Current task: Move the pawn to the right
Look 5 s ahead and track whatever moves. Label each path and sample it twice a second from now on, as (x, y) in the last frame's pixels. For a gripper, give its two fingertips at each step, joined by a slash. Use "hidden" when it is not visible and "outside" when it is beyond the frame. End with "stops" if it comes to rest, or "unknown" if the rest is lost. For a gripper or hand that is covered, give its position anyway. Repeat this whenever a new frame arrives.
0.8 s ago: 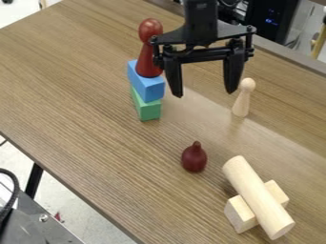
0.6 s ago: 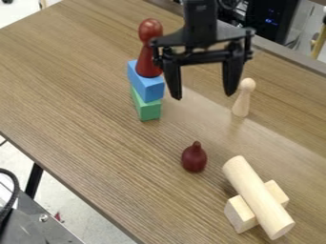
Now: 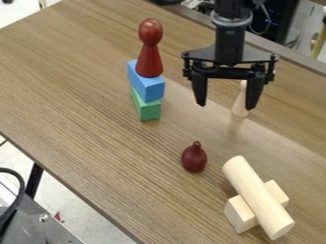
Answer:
light wooden pawn: (243, 98) (243, 98) (243, 98) (227, 97) (177, 97) (108, 126) (106, 141) (141, 123) (191, 102) (214, 142) (222, 163)
black robot gripper: (202, 105)/(250, 109) (216, 101)/(260, 105) (226, 95)/(265, 98) (214, 93)/(242, 96) (165, 95)/(186, 97) (88, 121)/(107, 126) (85, 134)/(103, 140) (124, 116)/(143, 122) (175, 97)/(195, 103) (201, 134)/(220, 147) (209, 155)/(228, 172)

